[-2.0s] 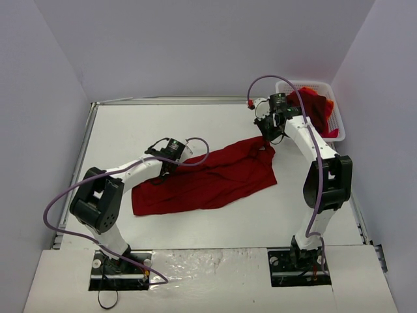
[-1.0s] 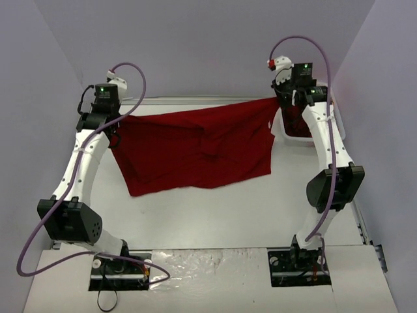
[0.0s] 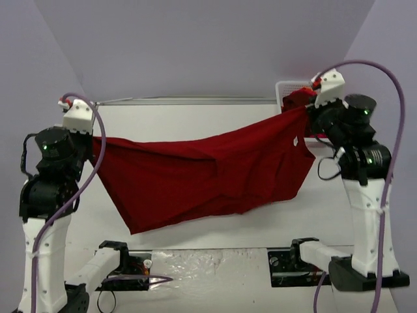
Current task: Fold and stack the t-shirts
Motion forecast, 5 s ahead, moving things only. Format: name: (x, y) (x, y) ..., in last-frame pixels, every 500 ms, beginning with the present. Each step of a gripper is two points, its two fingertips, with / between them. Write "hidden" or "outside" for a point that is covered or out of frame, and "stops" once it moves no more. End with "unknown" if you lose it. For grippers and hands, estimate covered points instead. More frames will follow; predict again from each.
red t-shirt: (205, 172) (209, 159) (212, 158) (214, 161) stops
left gripper: (91, 142)/(93, 142) (119, 139)/(121, 139) (129, 141)/(131, 141) (137, 150)/(139, 150) (133, 152)/(140, 154) (139, 159)/(147, 158) (147, 165)/(155, 163) (154, 172)/(162, 168) stops
right gripper: (306, 112)/(308, 112) (283, 113)/(285, 113) (276, 117)/(278, 117) (274, 120)/(276, 120) stops

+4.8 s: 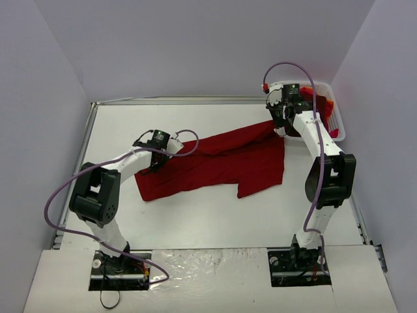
red t-shirt: (215, 162) (215, 162) (215, 162) (215, 159) (216, 151) (218, 142) (209, 136) (214, 145) (211, 159) (206, 166) (206, 167)
left gripper: (152, 171)/(160, 168) (154, 171)/(160, 169) (155, 171)/(159, 170) (153, 165)/(155, 164) (145, 149)/(147, 148) (137, 132)/(139, 132) (131, 134)/(133, 134) (133, 161)/(138, 160) (143, 176)/(152, 171) (146, 174)/(160, 165) (150, 174)/(163, 164)
right gripper: (275, 123)/(277, 123) (275, 123)/(277, 123) (275, 124)/(277, 124) (276, 122)/(278, 122) (280, 116)/(282, 116) (284, 110)/(286, 110) (289, 103)/(291, 103) (287, 110)/(289, 110) (286, 120)/(288, 120) (285, 127)/(287, 127) (284, 129)/(286, 129)

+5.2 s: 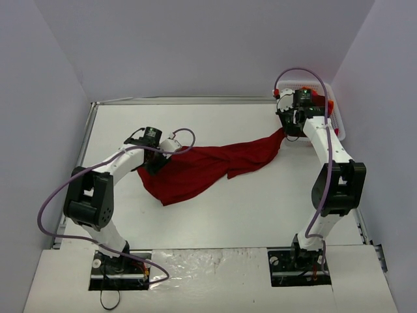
red t-shirt: (206, 167) (206, 167) (206, 167) (206, 160) (205, 148) (203, 142) (232, 147) (231, 152) (229, 153) stops
left gripper: (151, 174)/(164, 165) (153, 177)/(164, 169) (153, 176)/(160, 172) (147, 161)/(150, 160) (138, 139)/(140, 139) (126, 126)/(128, 126) (118, 132)/(120, 132) (136, 158)/(139, 157) (145, 150)/(154, 151) (152, 138)/(167, 142) (155, 140)/(169, 144)
right gripper: (283, 130)/(285, 130) (283, 132)/(285, 132) (283, 132)/(285, 132) (284, 126)/(286, 126) (286, 116)/(288, 116) (291, 107)/(293, 107) (297, 109)/(299, 109) (292, 125)/(294, 125) (288, 132)/(290, 132) (284, 137)/(286, 137) (281, 140)/(283, 140)

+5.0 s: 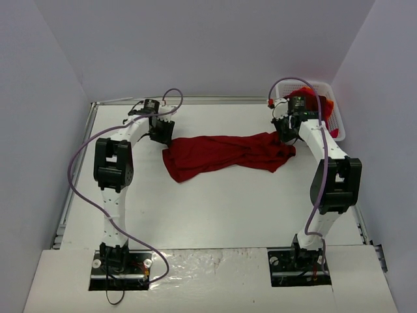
red t-shirt: (228, 153) (228, 153) (226, 153) (211, 148) (210, 149) (210, 151) (205, 135) (200, 120) (204, 151) (203, 166) (209, 175)
left gripper: (154, 140)/(169, 144) (159, 141)/(171, 145) (167, 143)/(170, 144) (148, 124)/(150, 124) (131, 134)/(133, 134) (120, 143)/(122, 143) (112, 124)/(114, 124) (99, 104)/(101, 104) (87, 129)/(89, 129) (112, 123)/(115, 123) (128, 137)/(139, 138)
right gripper: (281, 140)/(283, 140) (281, 140)/(283, 140) (281, 140)/(283, 140) (282, 126)/(284, 126) (288, 125)/(290, 125) (292, 125)/(294, 125) (296, 105)/(298, 105) (304, 85)/(306, 85) (317, 108)/(319, 108) (290, 105)/(293, 104) (274, 124)/(281, 121)

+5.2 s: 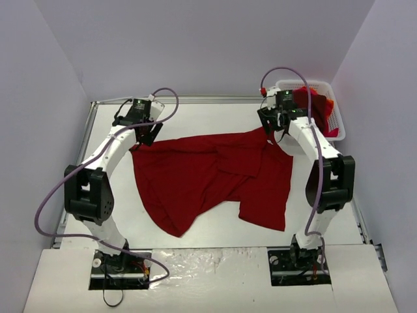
left gripper: (136, 143)/(150, 145) (144, 174)/(160, 166) (150, 187)/(165, 173) (155, 193)/(172, 180) (159, 201)/(177, 190) (161, 208)/(181, 197) (163, 205)/(180, 197) (164, 203)/(174, 199) (163, 202)/(169, 199) (162, 201)/(167, 199) (163, 202)/(172, 199)
right gripper: (266, 133)/(276, 129) (270, 153)/(284, 147) (269, 161)/(284, 155) (268, 165)/(283, 159) (267, 168)/(282, 161) (266, 170)/(281, 163) stops

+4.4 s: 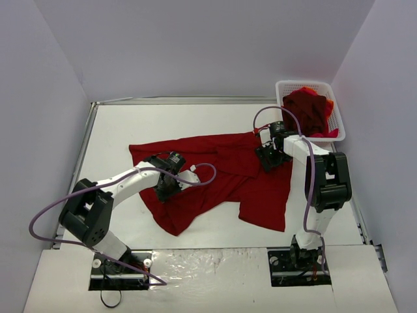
left gripper: (162, 201)/(166, 200) (163, 202)/(171, 199) (163, 203)/(174, 199) (162, 201)/(166, 200) (160, 194)/(162, 193) (156, 182)/(159, 181) (153, 170)/(155, 169) (146, 176)/(159, 168) (145, 192)/(164, 181) (146, 210)/(169, 200) (148, 212)/(172, 203)

